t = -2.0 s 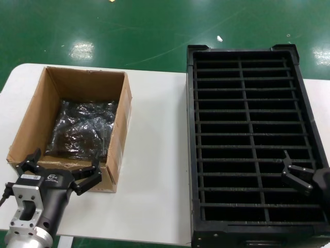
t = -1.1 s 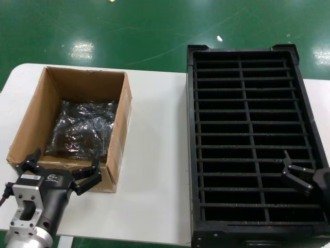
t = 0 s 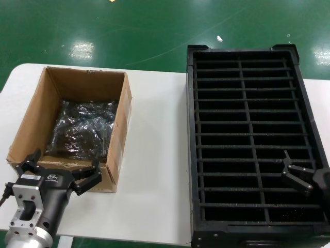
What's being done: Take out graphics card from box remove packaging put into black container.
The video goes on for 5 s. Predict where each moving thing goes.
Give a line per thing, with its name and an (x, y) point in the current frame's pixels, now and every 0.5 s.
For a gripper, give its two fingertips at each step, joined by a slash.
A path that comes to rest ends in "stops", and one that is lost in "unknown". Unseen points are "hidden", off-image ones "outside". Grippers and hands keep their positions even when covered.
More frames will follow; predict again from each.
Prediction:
robot's left gripper: (41, 151)/(96, 155) (41, 151)/(96, 155) (39, 149)/(95, 153) (15, 83)/(77, 105) (66, 68)/(100, 110) (65, 95)/(84, 136) (76, 110)/(89, 151) (69, 106)/(83, 145) (65, 108)/(76, 137) (72, 112)/(78, 125) (81, 121)/(83, 129)

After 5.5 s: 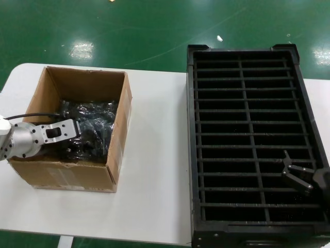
translucent anti-static bag: (80, 138) (80, 137) (80, 136) (81, 133) (83, 126) (85, 121) (87, 115) (90, 111) (90, 106) (90, 98) (92, 88)
graphics card: (85, 141) (85, 139) (85, 138) (85, 136) (86, 130) (87, 126) (88, 121) (90, 117) (90, 113) (89, 105) (90, 95)
robot's left gripper: (78, 126)/(82, 141) (76, 122)/(83, 151) (74, 122)/(83, 155) (75, 121)/(83, 148) (76, 124)/(80, 137) (75, 126)/(77, 131) (78, 122)/(79, 125) (82, 115)/(83, 117) (81, 105)/(82, 107) (80, 90)/(81, 93) (79, 72)/(80, 75)

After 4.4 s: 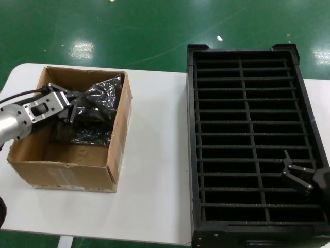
translucent anti-static bag: (90, 100) (92, 90) (92, 81) (89, 72) (85, 64) (80, 67) (79, 76) (78, 86) (84, 88) (84, 89) (84, 91)
graphics card: (89, 107) (90, 97) (90, 87) (87, 79) (83, 73) (77, 77) (77, 86) (77, 94) (82, 97) stops
robot's left gripper: (79, 94)/(81, 97) (80, 75)/(81, 77) (75, 65)/(77, 67) (70, 56)/(72, 58) (60, 50)/(63, 52) (52, 54)/(55, 57) (50, 63)/(52, 66) (52, 73)/(54, 76) (56, 75)/(59, 78) (60, 70)/(63, 73) (60, 65)/(63, 68)
robot's right gripper: (286, 153)/outside (286, 153)/outside (286, 153)/outside (286, 153)/outside (285, 151)/outside (215, 115)/(264, 94) (137, 110)/(174, 70) (124, 94)/(155, 50) (120, 80)/(142, 47) (112, 90)/(122, 70) (111, 94)/(115, 84)

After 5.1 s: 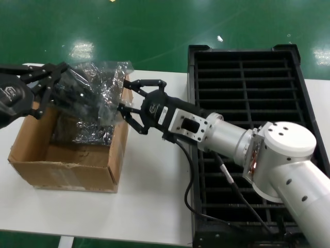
translucent anti-static bag: (84, 91) (88, 91) (88, 92) (89, 92) (90, 92) (91, 93) (84, 90) (74, 80) (67, 45) (69, 40) (71, 35)
graphics card: (82, 99) (86, 99) (87, 99) (88, 98) (89, 98) (95, 95) (104, 85) (148, 69) (183, 98) (208, 114) (233, 131)
robot's left gripper: (61, 64)/(63, 67) (62, 61)/(65, 64) (71, 64)/(74, 67) (69, 64)/(71, 67) (71, 64)/(73, 66) (69, 67)/(72, 70) (61, 71)/(64, 74) (48, 64)/(51, 67) (38, 35)/(42, 38) (37, 30)/(41, 32) (36, 30)/(40, 32)
robot's right gripper: (111, 97)/(115, 86) (109, 111)/(117, 87) (104, 116)/(116, 80) (101, 109)/(110, 80) (99, 98)/(103, 86) (107, 96)/(110, 89) (134, 89)/(136, 83) (173, 78)/(175, 71) (207, 95)/(208, 88) (236, 104)/(236, 97) (244, 123)/(243, 117)

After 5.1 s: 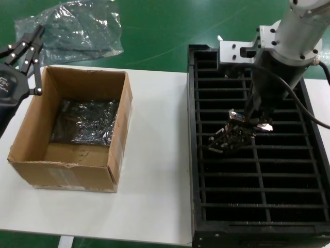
translucent anti-static bag: (71, 34) (72, 35) (71, 38) (69, 43) (70, 45) (72, 45) (92, 48) (117, 51) (139, 73) (154, 110) (157, 131)
graphics card: (238, 134) (243, 139) (241, 141) (237, 143) (231, 148) (222, 156) stops
robot's left gripper: (36, 29)/(40, 32) (37, 30)/(41, 33) (36, 35)/(40, 37) (35, 40)/(38, 42) (37, 44)/(41, 46) (36, 43)/(40, 45) (27, 26)/(31, 27) (60, 37)/(63, 36) (112, 86)/(113, 84) (127, 120)/(128, 119) (131, 122)/(134, 120)
robot's right gripper: (246, 126)/(245, 120) (251, 130)/(251, 125) (245, 134)/(244, 129) (238, 134)/(237, 128) (228, 145)/(227, 139) (230, 146)/(228, 136) (235, 112)/(233, 88) (266, 48)/outside (294, 48)/outside (294, 63)/(323, 3) (294, 68)/(324, 10)

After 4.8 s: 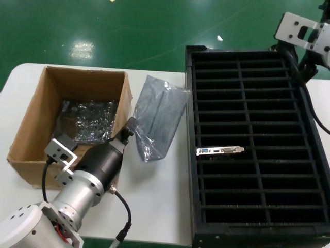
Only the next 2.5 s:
translucent anti-static bag: (159, 117) (154, 150) stops
robot's left gripper: (131, 123)/(132, 121) (132, 109)/(138, 103) (95, 7)/outside outside (57, 39)/(117, 39) (54, 74)/(113, 75)
robot's right gripper: (292, 67)/(321, 8) (296, 68)/outside (297, 44)/outside (274, 41)/outside (238, 71)/(287, 18) (226, 93)/(277, 49)

